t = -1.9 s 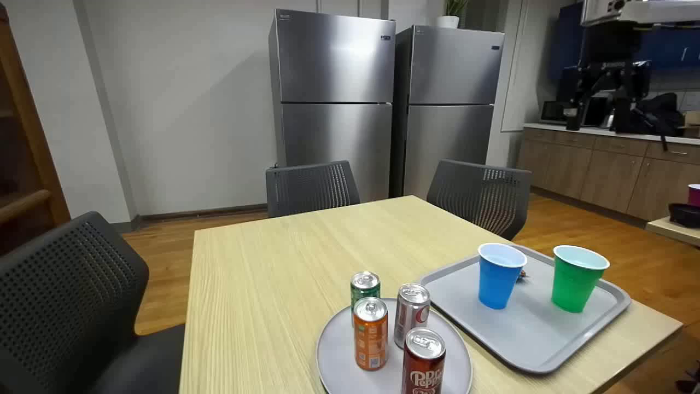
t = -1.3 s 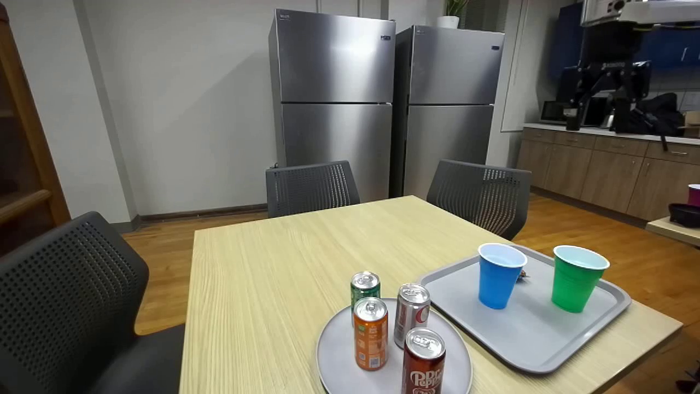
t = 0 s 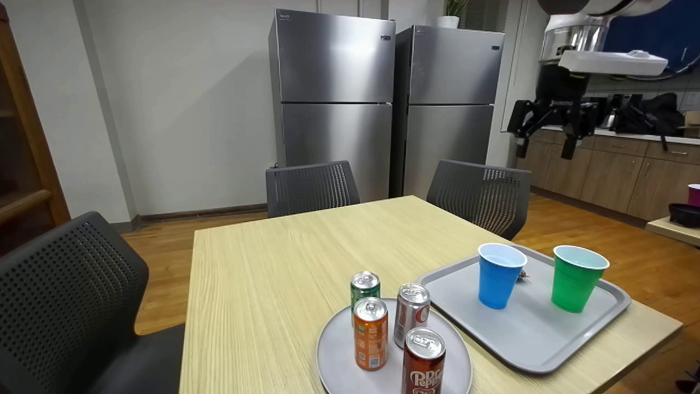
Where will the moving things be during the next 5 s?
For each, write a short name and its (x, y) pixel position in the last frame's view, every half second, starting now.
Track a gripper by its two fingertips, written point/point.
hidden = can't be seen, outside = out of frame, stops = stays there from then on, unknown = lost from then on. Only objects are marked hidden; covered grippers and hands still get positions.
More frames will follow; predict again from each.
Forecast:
blue plastic cup: (500, 276) (500, 276) (500, 276) (500, 276) (500, 276) (500, 276) (500, 276) (500, 276) (498, 273) (491, 260) (476, 249)
gripper: (564, 158)/(524, 158) (535, 178)/(495, 176) (517, 199)/(476, 197) (508, 222)/(466, 219) (505, 240)/(463, 238) (503, 256)/(462, 255) (501, 259)/(461, 259) (490, 263)/(467, 263) (482, 262)/(480, 262) (480, 255)/(478, 255) (466, 231)/(464, 232)

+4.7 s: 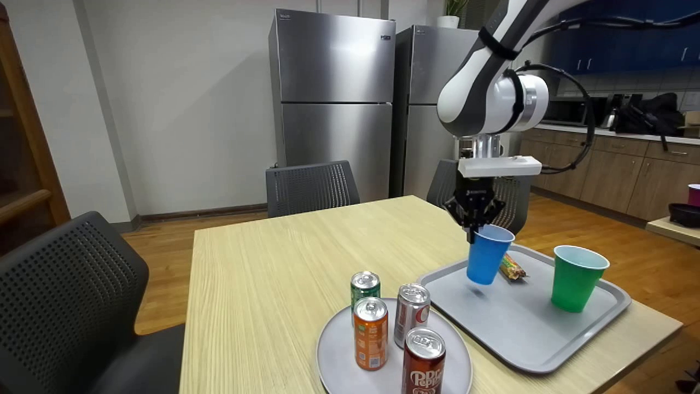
blue plastic cup: (488, 254) (466, 245) (445, 236) (427, 233) (418, 240) (416, 243) stops
gripper: (474, 244)/(472, 244) (455, 223)/(453, 223) (430, 219)/(428, 219) (415, 226)/(413, 226) (407, 233)/(406, 233) (406, 235)/(404, 236) (413, 229)/(397, 234) (424, 207)/(396, 215) (441, 190)/(413, 195) (468, 187)/(438, 189) (510, 187)/(475, 188)

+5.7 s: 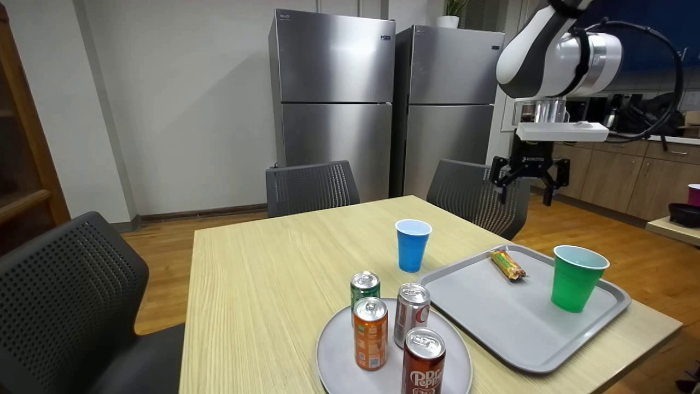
green plastic cup: (576, 278) (576, 278) (576, 278) (576, 278) (576, 278) (576, 278) (576, 278) (576, 278) (571, 278) (568, 268) (558, 242)
gripper: (545, 205)/(505, 205) (545, 205)/(505, 205) (551, 210)/(510, 209) (564, 222)/(521, 220) (570, 236)/(526, 234) (571, 247)/(527, 245) (572, 261)/(527, 258) (560, 270)/(537, 268) (551, 272)/(549, 272) (551, 264)/(549, 264) (542, 235)/(540, 235)

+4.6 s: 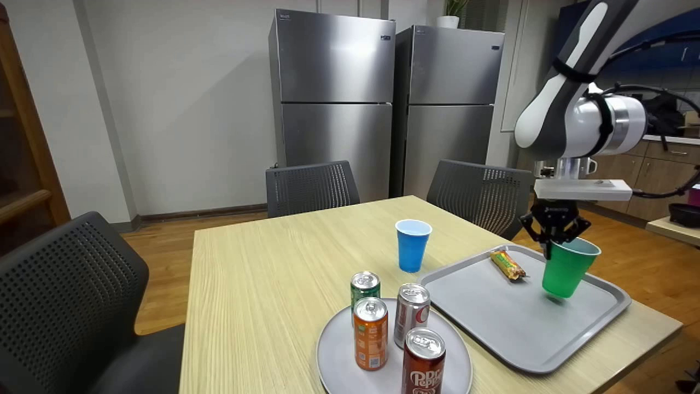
green plastic cup: (568, 266) (555, 237) (526, 222) (510, 223) (493, 225) (477, 226) (466, 228) stops
gripper: (551, 259)/(549, 259) (539, 231)/(537, 231) (512, 216)/(510, 216) (485, 215)/(484, 215) (469, 216)/(467, 216) (457, 220)/(456, 220) (454, 224)/(453, 224) (454, 226)/(452, 226) (462, 223)/(442, 225) (468, 203)/(439, 205) (474, 185)/(446, 185)

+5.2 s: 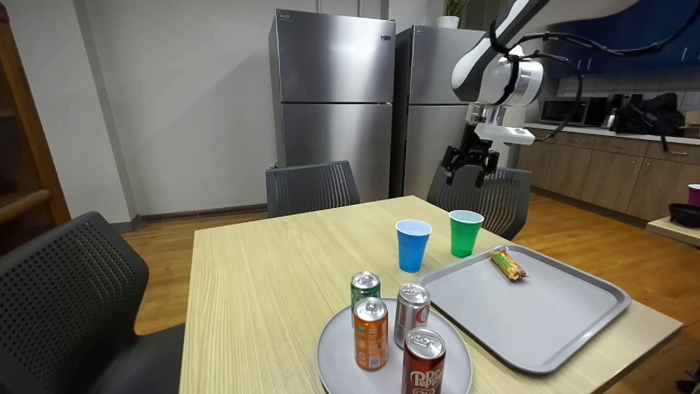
gripper: (477, 187)/(451, 186) (496, 200)/(472, 199) (511, 214)/(487, 215) (516, 219)/(492, 221) (516, 221)/(492, 223) (516, 236)/(490, 238) (516, 243)/(488, 245) (523, 253)/(493, 255) (527, 259)/(496, 260) (527, 263)/(495, 264) (522, 267)/(497, 268)

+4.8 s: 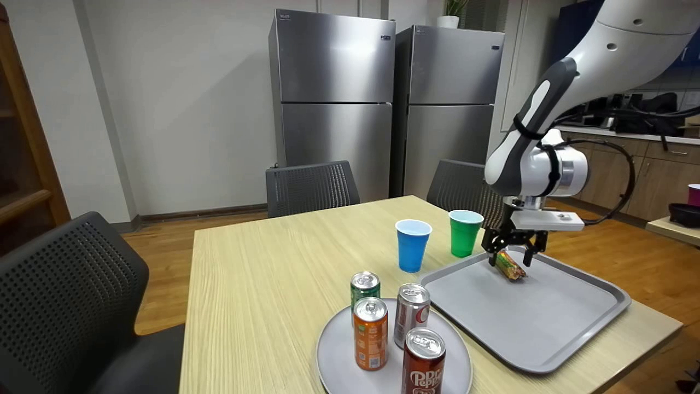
orange wrapped snack bar: (507, 265) (507, 264) (507, 255) (505, 247) (497, 249) (484, 259) (471, 268) (463, 268) (454, 268) (439, 270) (421, 271)
gripper: (525, 265)/(494, 266) (517, 270)/(503, 270) (517, 261)/(503, 261) (517, 251)/(502, 252) (509, 254)/(493, 255) (493, 263)/(477, 265) (482, 272)/(466, 275) (475, 272)/(462, 277) (465, 269)/(455, 276) (449, 271)/(440, 277) (430, 272)/(421, 279)

